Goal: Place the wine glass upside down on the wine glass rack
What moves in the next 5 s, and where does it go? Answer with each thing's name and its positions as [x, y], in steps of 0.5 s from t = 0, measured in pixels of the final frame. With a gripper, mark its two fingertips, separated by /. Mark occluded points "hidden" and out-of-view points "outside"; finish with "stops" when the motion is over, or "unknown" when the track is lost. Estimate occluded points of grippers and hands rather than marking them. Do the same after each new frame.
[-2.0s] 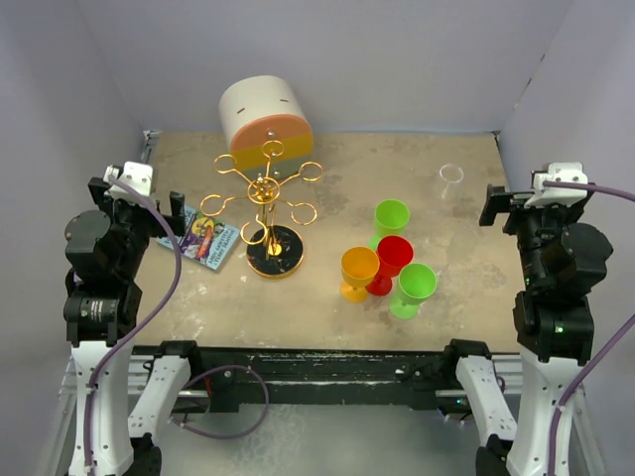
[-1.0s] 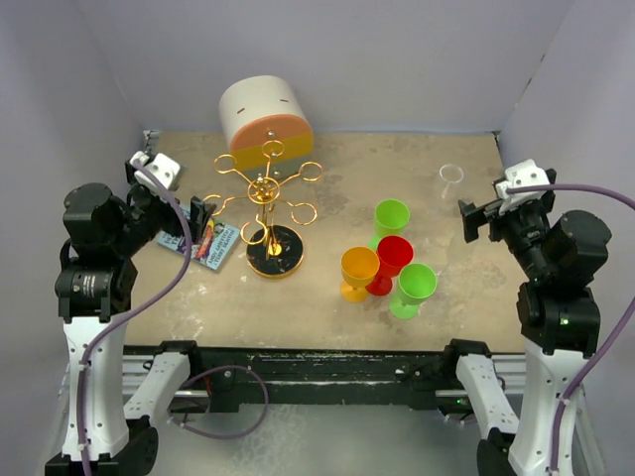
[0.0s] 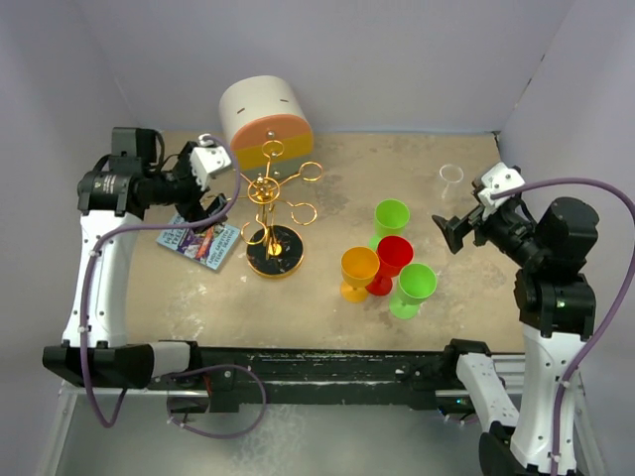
green plastic wine glass: [389, 223] [389, 223] [389, 223] [389, 223] [389, 223] [389, 223] [389, 223] [389, 223] [390, 223] [392, 216] [380, 166]
robot's left gripper: [211, 183]/[228, 217] [229, 180]/[241, 215] [237, 183]/[242, 210] [248, 198]/[248, 201] [240, 197]/[240, 197] [232, 191]/[233, 195] [224, 162]/[236, 193] [196, 144]/[226, 184] [182, 136]/[217, 169] [156, 128]/[199, 153] [164, 116]/[208, 136]
robot's right gripper: [434, 214]/[471, 182] [433, 211]/[469, 180] [431, 212]/[467, 181] [432, 211]/[468, 181] [433, 208]/[469, 180] [435, 208]/[471, 181] [434, 204]/[464, 181] [402, 206]/[423, 190] [401, 207]/[410, 201] [404, 204]/[404, 204] [418, 108]/[418, 108]

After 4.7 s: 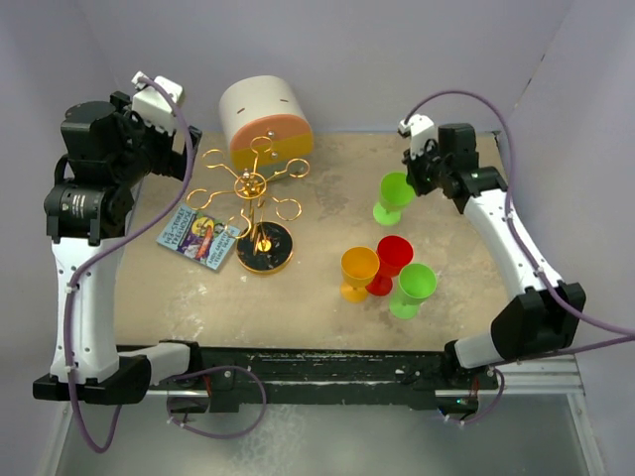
green plastic wine glass: [395, 196] [374, 152] [352, 107] [346, 113] [343, 119] [323, 116] [298, 110] [201, 76] [151, 97] [170, 118] [208, 131]
robot's left gripper: [151, 127]/[196, 148] [182, 103]/[223, 126] [264, 106]/[287, 124] [288, 114]/[300, 123] [296, 122]/[299, 124] [300, 127]/[300, 127] [252, 105]/[252, 105] [142, 76]/[142, 76] [84, 86]/[84, 86] [148, 99]/[148, 99] [195, 106]/[195, 106]
robot's right gripper: [408, 180]/[409, 180] [415, 86]/[415, 85] [387, 83]/[387, 83] [375, 95]/[376, 95] [373, 99]/[373, 98] [373, 106]/[374, 104] [371, 131]/[398, 96] [407, 133]/[446, 97] [435, 146]/[480, 120] [444, 148]/[489, 124] [444, 150]/[490, 125]

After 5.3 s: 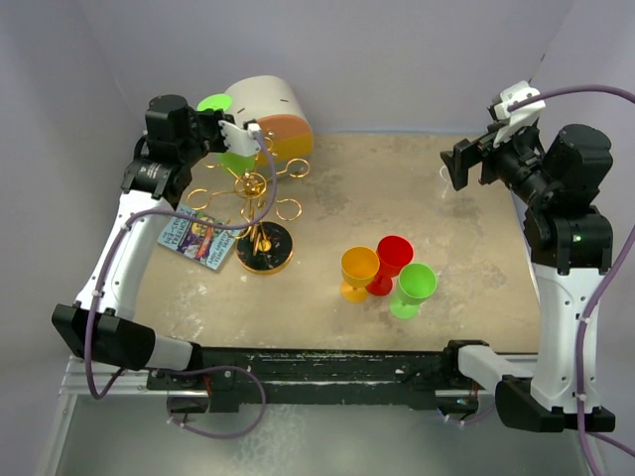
green plastic wine glass: [228, 137] [232, 154] [233, 167] [229, 173] [226, 179] [217, 185] stops
robot's left gripper: [214, 112]/[214, 112] [228, 131]/[228, 131] [227, 138]/[227, 138] [224, 144]/[224, 144] [221, 153]/[221, 153] [213, 159]/[213, 159] [206, 156]/[206, 156] [206, 160]/[206, 163] [203, 159]/[205, 170] [198, 159]/[201, 180] [179, 154]/[195, 190]
robot's right gripper: [443, 152]/[488, 126] [442, 156]/[486, 130] [442, 161]/[484, 136] [443, 161]/[486, 137] [443, 162]/[485, 137] [443, 163]/[486, 138] [443, 163]/[486, 139] [442, 164]/[484, 140] [442, 164]/[484, 140] [442, 165]/[484, 141] [436, 182]/[472, 155]

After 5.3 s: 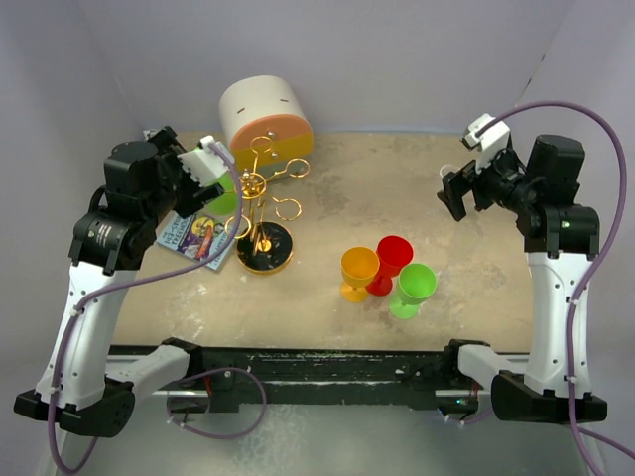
red plastic wine glass: [391, 263] [391, 263] [391, 263] [391, 261] [393, 258] [393, 197] [387, 142] [377, 123] [370, 123] [369, 129] [370, 133]
robot's left gripper: [163, 148]/[195, 184] [151, 146]/[192, 173] [145, 148]/[188, 172] [146, 148]/[188, 172] [146, 148]/[188, 172] [141, 149]/[185, 169] [157, 123]/[201, 142] [224, 95]/[259, 121] [291, 109]/[314, 125] [321, 125]/[331, 130] [328, 130]/[330, 131]
robot's right gripper: [439, 193]/[473, 165] [423, 216]/[446, 189] [398, 243]/[409, 224] [397, 240]/[401, 234] [399, 238]/[400, 238] [407, 178]/[407, 178] [409, 122]/[410, 122] [409, 96]/[410, 96] [402, 106]/[402, 106] [400, 112]/[400, 112] [399, 114]/[399, 113]

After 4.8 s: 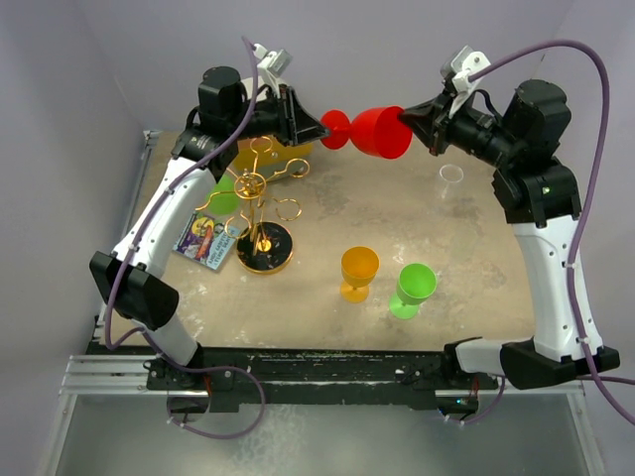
red plastic wine glass: [369, 132] [369, 135] [358, 135] [296, 93] [222, 67] [257, 83] [296, 118] [297, 142] [294, 155] [289, 164] [281, 172]
robot's left gripper: [327, 129]/[330, 131] [330, 129]/[330, 129] [315, 123]/[315, 123] [240, 71]/[240, 71] [164, 48]/[164, 48] [226, 57]/[226, 57] [279, 92]/[279, 92] [280, 114]/[280, 114] [278, 128]/[278, 128] [275, 137]/[275, 137] [268, 146]/[268, 146]
robot's right gripper: [399, 113]/[400, 112] [400, 116]/[401, 115] [396, 135]/[426, 102] [426, 132]/[466, 99] [433, 133]/[473, 103] [435, 138]/[475, 109] [435, 144]/[475, 114] [433, 147]/[471, 117] stops

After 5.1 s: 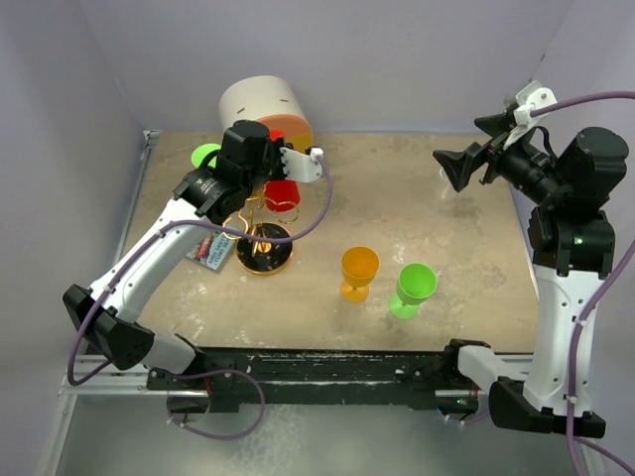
red plastic wine glass: [280, 174] [277, 175] [275, 174] [274, 173] [275, 171] [275, 168] [274, 167] [272, 166] [270, 164] stops

